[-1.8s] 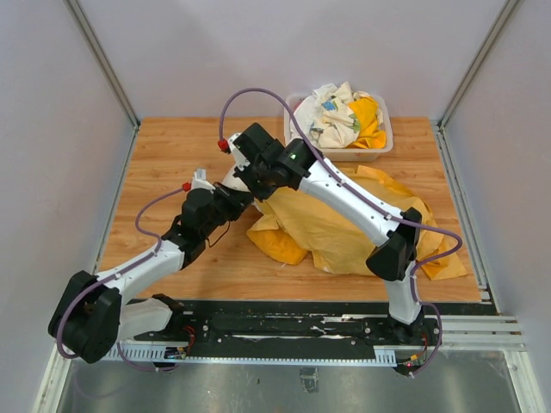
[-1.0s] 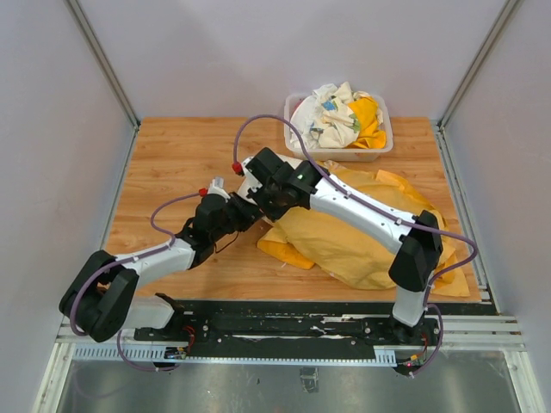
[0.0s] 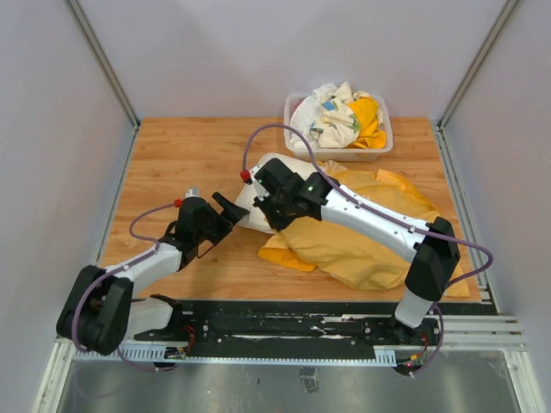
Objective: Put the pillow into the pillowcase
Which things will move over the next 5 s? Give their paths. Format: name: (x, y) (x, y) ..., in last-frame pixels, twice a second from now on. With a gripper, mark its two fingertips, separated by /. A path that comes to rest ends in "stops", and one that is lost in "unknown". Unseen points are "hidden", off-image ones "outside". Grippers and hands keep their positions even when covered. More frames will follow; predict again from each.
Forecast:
white pillow: (308, 211) (307, 209) (305, 214) (304, 222) (305, 224) (307, 225) (308, 225) (308, 225) (308, 225) (308, 225) (308, 221)
yellow Mickey Mouse pillowcase: (362, 231) (362, 231) (359, 234) (356, 239) stops
robot's left gripper: (231, 228)/(247, 211) (250, 203)/(250, 203) (254, 192)/(254, 192) (252, 193)/(252, 193) (241, 227)/(251, 216) (231, 198)/(245, 184) (252, 180)/(267, 169) (266, 178)/(275, 171) (271, 177)/(275, 174) (272, 177)/(275, 174) (271, 171)/(274, 168)
robot's right gripper: (271, 226)/(271, 226) (266, 222)/(266, 222) (256, 205)/(256, 205) (251, 201)/(251, 201) (266, 236)/(267, 235) (277, 250)/(286, 239) (300, 196)/(315, 190) (321, 190)/(335, 187) (327, 182)/(341, 181) (332, 185)/(332, 185) (306, 161)/(307, 161)

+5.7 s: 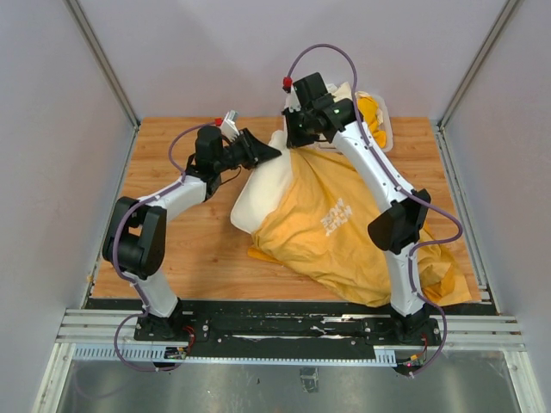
white pillow: (306, 213) (318, 222) (323, 227) (318, 226) (311, 225) (304, 225) (301, 229) (300, 232) (309, 228) (318, 227) (329, 229)
yellow Mickey Mouse pillowcase: (350, 232) (361, 236) (367, 237) (364, 234) (359, 230) (354, 226) (352, 227) (351, 227) (358, 228) (365, 229) (371, 230)
robot's left gripper: (279, 155)/(281, 153) (294, 168)/(296, 168) (304, 178)/(306, 178) (289, 186)/(296, 182) (257, 180)/(264, 175) (238, 174)/(242, 171) (225, 181)/(233, 174) (224, 201)/(231, 192) (259, 184)/(260, 183) (286, 177)/(286, 177) (304, 182)/(304, 182)
robot's right gripper: (287, 147)/(287, 146) (280, 148)/(281, 147) (283, 157)/(283, 157) (282, 153)/(283, 153) (277, 142)/(278, 142) (280, 140)/(281, 140) (283, 142)/(283, 141) (282, 146)/(283, 145) (278, 145)/(279, 144) (269, 142)/(269, 142) (269, 147)/(269, 147)

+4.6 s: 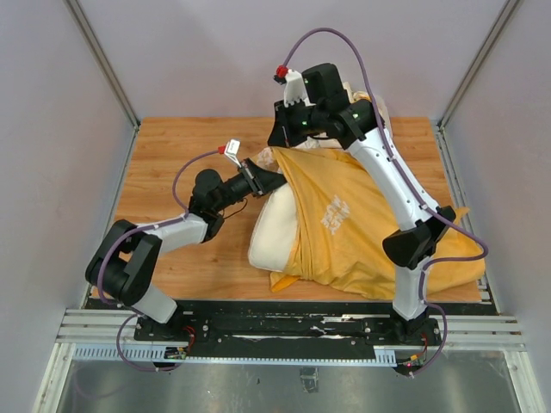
white pillow: (320, 227) (332, 230) (332, 231) (327, 241) (325, 243) (325, 244) (325, 244) (325, 243) (325, 240) (325, 228) hidden
yellow Mickey Mouse pillowcase: (367, 229) (371, 230) (363, 226) (357, 227) (360, 235) (360, 235) (360, 235) (360, 235) (361, 233) (367, 227) (377, 223)
robot's left gripper: (290, 178)/(290, 178) (302, 183)/(303, 183) (272, 197)/(281, 194) (253, 228)/(266, 222) (243, 218)/(256, 211) (246, 255)/(260, 244) (262, 280)/(277, 272) (266, 278)/(279, 270) (275, 268)/(276, 268) (288, 233)/(288, 233) (309, 228)/(309, 227)
robot's right gripper: (267, 143)/(268, 143) (270, 150)/(270, 150) (273, 144)/(273, 144) (269, 150)/(269, 150) (266, 169)/(272, 167) (286, 196)/(295, 193) (305, 268)/(312, 263) (305, 281)/(311, 276) (303, 265)/(304, 265) (286, 243)/(287, 243) (288, 240)/(288, 239)

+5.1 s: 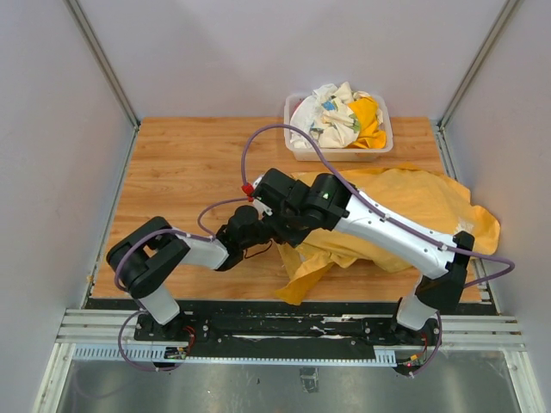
white pillow: hidden (340, 224) (341, 230) (342, 228) (340, 220) (340, 220) (339, 216) (325, 197) (313, 164) (291, 139) (281, 145)
yellow Mickey Mouse pillowcase: (379, 222) (383, 232) (383, 235) (382, 235) (379, 231) (379, 231) (377, 232) (361, 225) (330, 202) (297, 176) (277, 160)
robot's left gripper: (312, 227)/(312, 227) (305, 226)/(309, 221) (276, 233)/(285, 224) (265, 271)/(276, 258) (294, 266)/(298, 248) (296, 252)/(296, 247) (290, 225)/(290, 225) (261, 172)/(261, 172) (263, 92)/(263, 92) (251, 55)/(251, 55) (242, 13)/(242, 13)
robot's right gripper: (288, 240)/(289, 239) (293, 239)/(294, 238) (296, 239)/(296, 239) (302, 228)/(303, 227) (304, 208)/(305, 208) (310, 214)/(311, 213) (313, 215)/(314, 215) (311, 204)/(311, 204) (308, 158)/(308, 157) (325, 126)/(326, 126) (328, 99)/(329, 99)

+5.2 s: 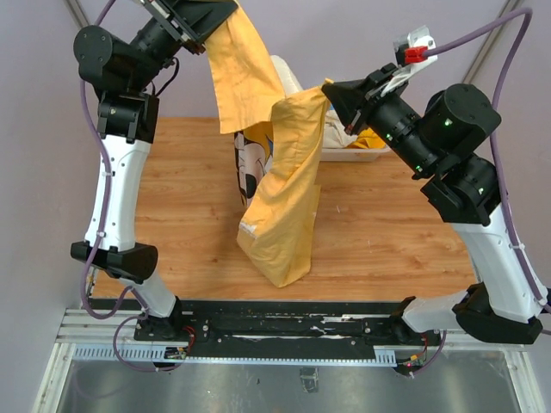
white pillow: (277, 146) hidden (295, 151) (279, 164) (262, 172) (262, 172) (259, 172) (257, 173) (257, 174) stops
yellow Mickey Mouse pillowcase: (270, 155) (274, 163) (289, 174) (282, 190) (274, 198) (274, 198) (272, 198) (271, 198) stops
robot's left gripper: outside outside (227, 10)/(227, 10) (228, 37)/(228, 37) (225, 40)/(225, 40) (224, 44)/(224, 44) (226, 47)/(226, 47) (226, 48)/(226, 48) (225, 47)/(225, 47) (225, 52)/(225, 52) (226, 52)/(226, 52)
robot's right gripper: (325, 85)/(326, 84) (325, 63)/(326, 63) (332, 100)/(332, 99) (305, 161)/(313, 155) (323, 114)/(351, 108) (285, 134)/(310, 129) (269, 140)/(286, 136) (260, 142)/(261, 142) (276, 107)/(276, 107) (273, 138)/(289, 133) (265, 149)/(277, 146)

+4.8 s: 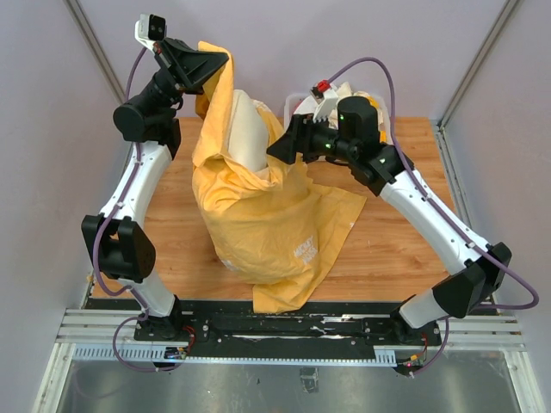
white pillow: (253, 176) (254, 175) (260, 168) (263, 149) (263, 142) hidden hidden (271, 185) (303, 217) (319, 238) (320, 238)
yellow Mickey Mouse pillowcase: (268, 200) (268, 199) (271, 188) (266, 154) (258, 128) (254, 144) (246, 158) (261, 190) (291, 231) (297, 254) (298, 255)
robot's left gripper: (226, 53)/(226, 53) (226, 52)/(226, 52) (217, 42)/(217, 42) (194, 5)/(194, 5) outside (190, 6)/(190, 6) outside (243, 27)/(243, 27) (326, 102)/(326, 102) (358, 164)/(357, 163) (365, 175)/(365, 165)
robot's right gripper: (268, 150)/(285, 146) (269, 149)/(269, 149) (290, 91)/(290, 91) (317, 43)/(318, 43) (321, 24)/(321, 24) (302, 50)/(302, 50) (277, 56)/(277, 56) (319, 88)/(320, 89) (361, 137)/(361, 137) (380, 175)/(395, 182) (381, 178)/(401, 187)

